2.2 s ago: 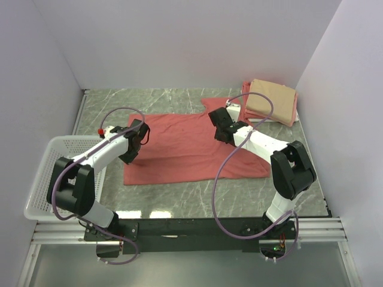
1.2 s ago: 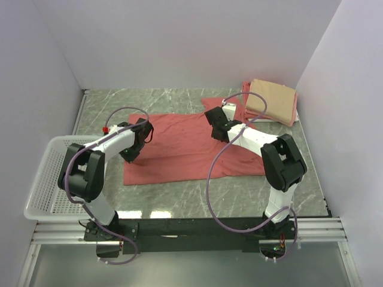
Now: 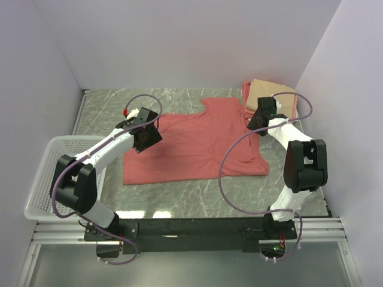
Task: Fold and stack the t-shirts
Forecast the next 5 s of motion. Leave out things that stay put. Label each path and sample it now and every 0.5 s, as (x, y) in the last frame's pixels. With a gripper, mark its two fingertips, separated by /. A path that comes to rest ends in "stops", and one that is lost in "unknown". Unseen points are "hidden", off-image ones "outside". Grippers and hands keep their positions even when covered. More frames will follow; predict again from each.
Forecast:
robot's left gripper: (144, 148)/(157, 141) (151, 147)/(164, 141) (152, 147)/(164, 141) (151, 149)/(163, 143) (151, 149)/(163, 144) (147, 150)/(159, 143) (139, 148)/(151, 140) (138, 150)/(150, 142) (137, 151)/(149, 142) (135, 152)/(146, 143) (132, 155)/(138, 149)
robot's right gripper: (250, 128)/(256, 132) (244, 137)/(251, 140) (245, 137)/(245, 137) (241, 125)/(241, 125) (239, 124)/(241, 125) (218, 128)/(224, 129) (212, 138)/(217, 138) (214, 138)/(214, 138) (209, 134)/(209, 134) (207, 132)/(207, 132) (206, 133)/(214, 134)

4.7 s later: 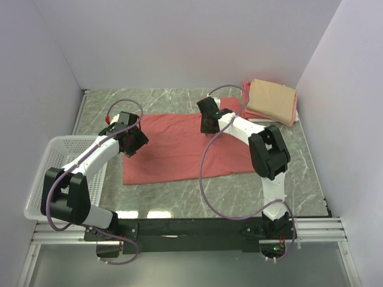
red t-shirt: (195, 144) (195, 144) (195, 144) (195, 144) (195, 144) (195, 144) (194, 143) (194, 144) (194, 147) (194, 153) (194, 157)
robot's left gripper: (136, 151)/(145, 143) (129, 156)/(133, 151) (128, 158)/(133, 153) (131, 158)/(132, 157) (129, 157)/(129, 157) (123, 160)/(129, 152) (136, 150)/(143, 145) (147, 167)/(147, 167) (147, 171)/(147, 171) (146, 182)/(146, 182) (141, 173)/(145, 169)
robot's right gripper: (205, 132)/(207, 132) (214, 131)/(222, 133) (230, 143)/(238, 147) (234, 146)/(242, 150) (240, 150)/(247, 154) (243, 156)/(250, 160) (240, 149)/(248, 154) (237, 155)/(245, 160) (239, 162)/(247, 169) (243, 175)/(251, 183) (247, 171)/(256, 179)

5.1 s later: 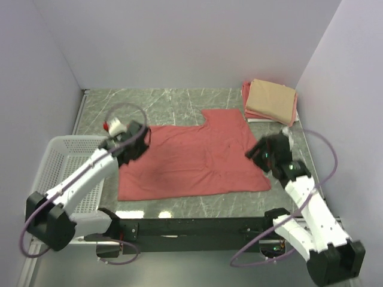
robot's left gripper: (139, 152)/(143, 148) (131, 124)/(135, 121) (129, 126)/(132, 124) (130, 127)/(131, 126) (130, 127)/(130, 127) (128, 129)/(128, 129) (129, 129)/(129, 129) (129, 129)/(129, 129) (129, 127)/(129, 127) stops
robot's right gripper: (245, 154)/(255, 162) (226, 108)/(236, 111) (223, 109)/(233, 111) (225, 112)/(234, 114) (227, 113)/(236, 115) (233, 116)/(242, 118) (233, 118)/(242, 119) (232, 119)/(237, 120) (234, 120)/(234, 120) (238, 117)/(238, 117) (241, 118)/(241, 118)

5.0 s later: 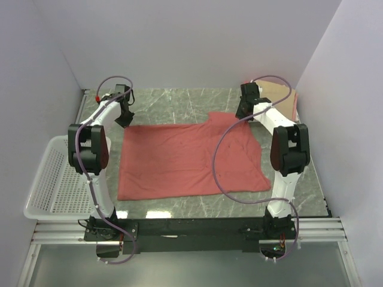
red t-shirt: (193, 158) (193, 161) (192, 165) (193, 166) (193, 165) (192, 168) stops
robot's left gripper: (127, 125)/(127, 125) (124, 131)/(124, 131) (121, 139)/(121, 139) (121, 142)/(121, 142) (121, 142)/(121, 142) (121, 145)/(121, 145) (121, 160)/(121, 160) (118, 160)/(122, 155) (143, 144)/(144, 144) (199, 135)/(204, 134) (209, 139)/(215, 137)
robot's right gripper: (241, 118)/(241, 118) (246, 125)/(246, 125) (249, 133)/(249, 133) (251, 138)/(251, 138) (249, 128)/(249, 128) (252, 139)/(252, 139) (249, 155)/(249, 155) (240, 150)/(253, 158) (234, 135)/(248, 141) (249, 134)/(260, 142) (250, 136)/(259, 144)

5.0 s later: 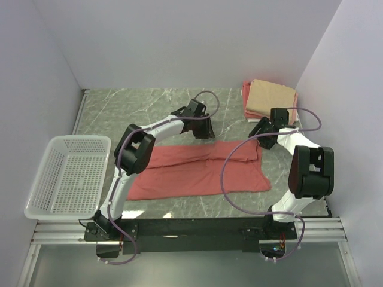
robot's left gripper: (209, 138)/(215, 137) (217, 142)/(222, 141) (221, 141)/(221, 141) (226, 140)/(226, 140) (224, 152)/(224, 152) (218, 162)/(219, 162) (219, 162)/(219, 162) (217, 162)/(218, 162) (217, 159)/(217, 159) (208, 166)/(214, 166) (211, 150)/(214, 150)
robot's right gripper: (250, 136)/(259, 144) (249, 135)/(259, 143) (250, 136)/(259, 144) (250, 136)/(259, 144) (253, 133)/(262, 141) (249, 139)/(258, 145) (244, 146)/(252, 150) (250, 150)/(250, 150) (254, 159)/(254, 159) (252, 164)/(258, 168) (250, 155)/(255, 158)

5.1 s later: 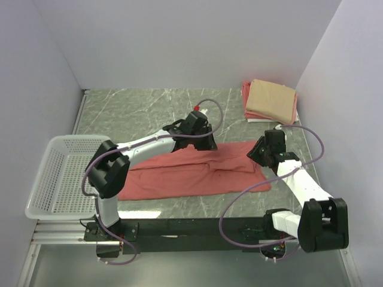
red t-shirt: (192, 170) (192, 170) (192, 170) (192, 170) (192, 170) (192, 170) (192, 171) (192, 171) (183, 176) (174, 179) (174, 172)
robot's left gripper: (215, 149)/(217, 149) (220, 172)/(220, 172) (219, 175)/(220, 175) (220, 169)/(220, 169) (215, 171)/(215, 171) (211, 169)/(213, 169) (183, 166)/(184, 166) (166, 175)/(166, 175) (172, 182)/(172, 182) (184, 191)/(184, 191) (183, 146)/(184, 145)
robot's right gripper: (248, 155)/(253, 158) (241, 164)/(245, 166) (242, 171)/(246, 174) (243, 162)/(245, 163) (232, 171)/(233, 172) (234, 171)/(235, 172) (229, 155)/(237, 159) (225, 163)/(235, 166) (206, 152)/(216, 153) (184, 131)/(194, 129) (194, 112)/(205, 113)

